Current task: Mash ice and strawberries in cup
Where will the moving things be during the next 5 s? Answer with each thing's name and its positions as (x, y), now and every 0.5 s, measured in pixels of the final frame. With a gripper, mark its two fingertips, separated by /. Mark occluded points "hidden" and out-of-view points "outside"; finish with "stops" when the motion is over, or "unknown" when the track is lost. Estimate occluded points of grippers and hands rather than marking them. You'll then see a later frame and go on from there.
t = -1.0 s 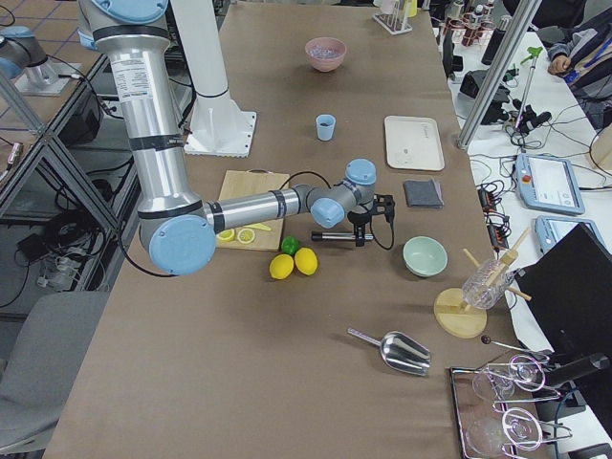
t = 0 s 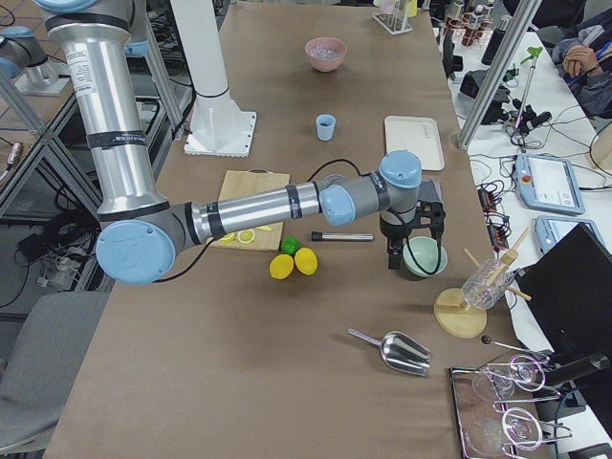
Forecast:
robot's right gripper: (394, 239)/(393, 267) (397, 248)/(398, 277) (397, 261)/(398, 290) (392, 259)/(395, 286) (387, 257)/(391, 283) (387, 257)/(392, 283) (386, 264)/(390, 290) (388, 271)/(391, 298) (389, 265)/(391, 292) (384, 262)/(384, 288) (382, 259)/(381, 285)

